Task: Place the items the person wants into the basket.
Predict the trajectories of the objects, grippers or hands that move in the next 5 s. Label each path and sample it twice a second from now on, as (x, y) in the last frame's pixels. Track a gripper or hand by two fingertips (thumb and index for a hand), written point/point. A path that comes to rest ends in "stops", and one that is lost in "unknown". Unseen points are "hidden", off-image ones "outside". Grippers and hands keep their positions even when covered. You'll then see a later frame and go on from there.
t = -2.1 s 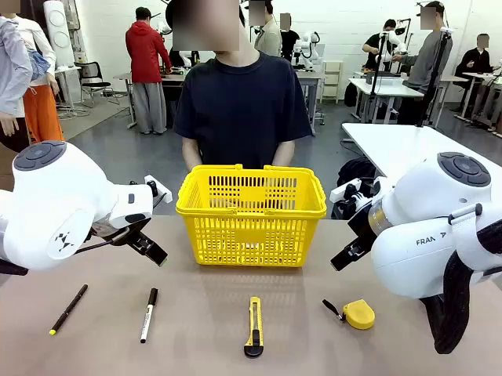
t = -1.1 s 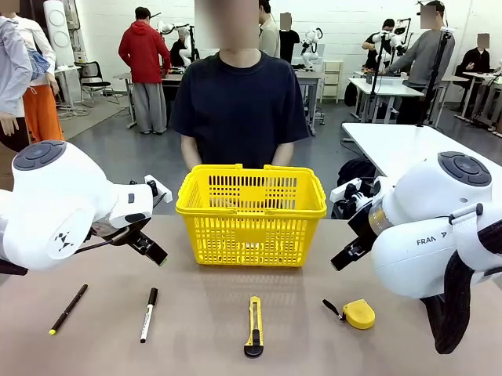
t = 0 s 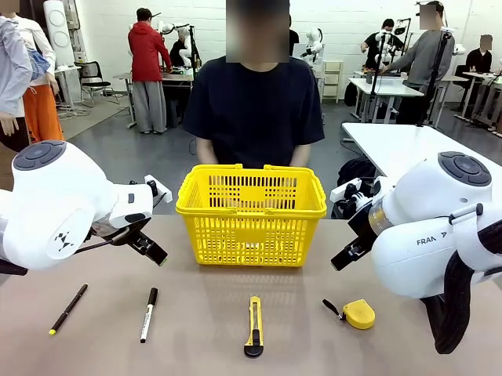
robot's left gripper: (162, 262)/(137, 244) (162, 262)/(137, 244) (156, 224)/(131, 201) (130, 140)/(99, 108) (127, 140)/(97, 109) (121, 137)/(97, 116) outside outside outside stops
robot's right gripper: (361, 249)/(335, 267) (361, 249)/(335, 267) (360, 191)/(330, 210) (433, 123)/(391, 151) (430, 135)/(390, 164) (438, 141)/(414, 159) outside outside outside outside outside

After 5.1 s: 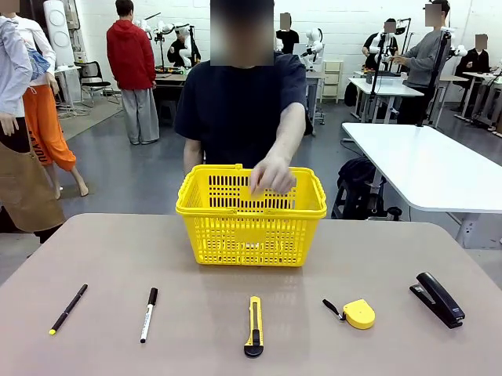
hand on the right: (252, 190)/(254, 198) (248, 201)/(253, 222) (247, 207)/(253, 233) (249, 208)/(253, 235) (252, 207)/(254, 234) (254, 206)/(254, 233) (255, 203)/(254, 230) (259, 189)/(259, 209) (264, 171)/(266, 184) outside outside
robot's left gripper: outside outside outside (160, 203)/(119, 192) (235, 262)/(187, 255) (254, 296)/(206, 286) (256, 296)/(209, 286) (258, 322)/(211, 313) (277, 327)/(232, 326) (280, 331)/(237, 330) (257, 334)/(254, 334)

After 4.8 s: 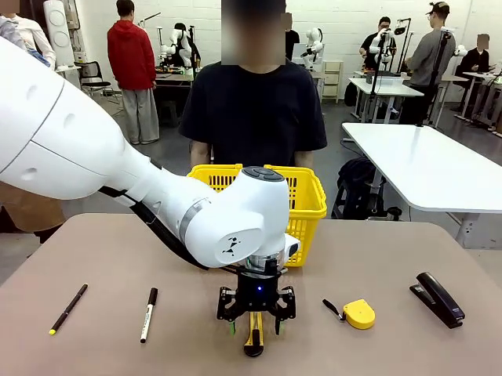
yellow and black utility knife: (254, 327) (255, 327) (259, 327) (254, 309) (251, 250) (251, 228) (248, 228) (244, 226) (241, 225) (246, 225) (239, 193)
robot's left gripper: (269, 335)/(242, 334) (266, 336)/(247, 336) (267, 336)/(254, 336) (258, 319)/(245, 318) (261, 249)/(244, 246) (258, 243)/(242, 240) (255, 238)/(239, 234) (255, 238)/(239, 234) (248, 234)/(234, 230) (255, 236)/(239, 232) (242, 204)/(230, 200)

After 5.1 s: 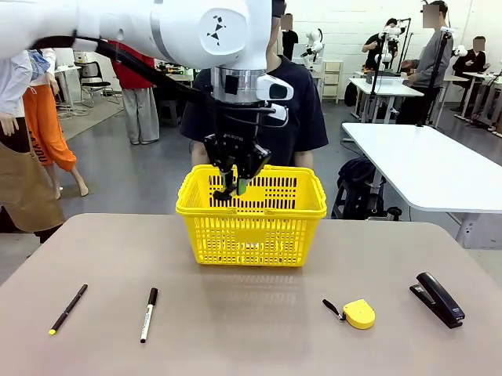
yellow and black utility knife: (237, 186) (247, 179) (247, 182) (248, 192) (245, 199) (244, 211) (244, 224) (245, 238) (245, 253) stops
robot's left gripper: (240, 195)/(229, 191) (247, 187)/(239, 184) (248, 188)/(240, 185) (247, 198)/(241, 193) (239, 208)/(235, 203) (239, 217)/(232, 209) (241, 217)/(231, 204) (239, 197)/(224, 182) (151, 173)/(132, 157) (106, 214)/(81, 199) (105, 214)/(83, 197)

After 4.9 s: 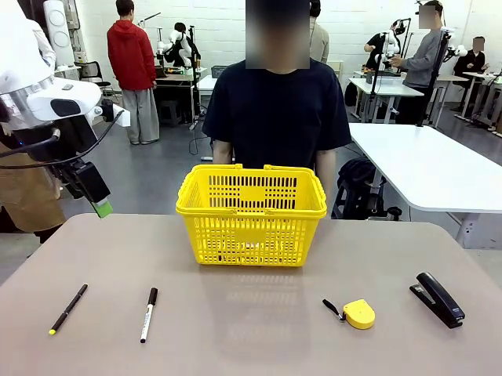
hand on the left: outside outside outside outside outside outside outside (198, 136)/(201, 143) (157, 224)/(149, 251) (160, 230)/(154, 259) (158, 234)/(151, 263)
robot's left gripper: (105, 214)/(83, 197) (39, 196)/(42, 177) outside outside outside outside outside outside outside outside (55, 157)/(40, 157)

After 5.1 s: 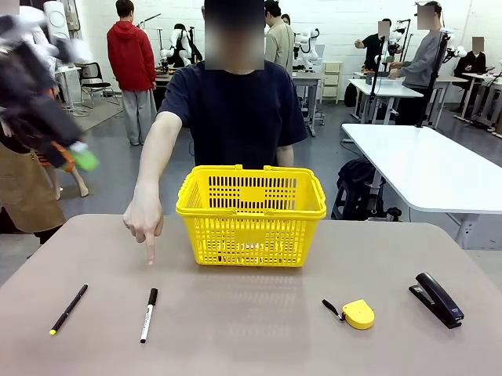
hand on the left: (157, 234)/(151, 264) (156, 231)/(149, 261) (157, 226)/(150, 254) (159, 219)/(152, 246) outside outside outside outside outside outside outside
robot's left gripper: (94, 170)/(68, 169) (157, 235)/(117, 234) (139, 271)/(97, 268) (152, 291)/(111, 286) (158, 298)/(120, 295) (162, 295)/(123, 293) (161, 298)/(123, 296) (167, 309)/(128, 308) (159, 314)/(139, 313) (152, 312)/(148, 312) (153, 311)/(148, 311)

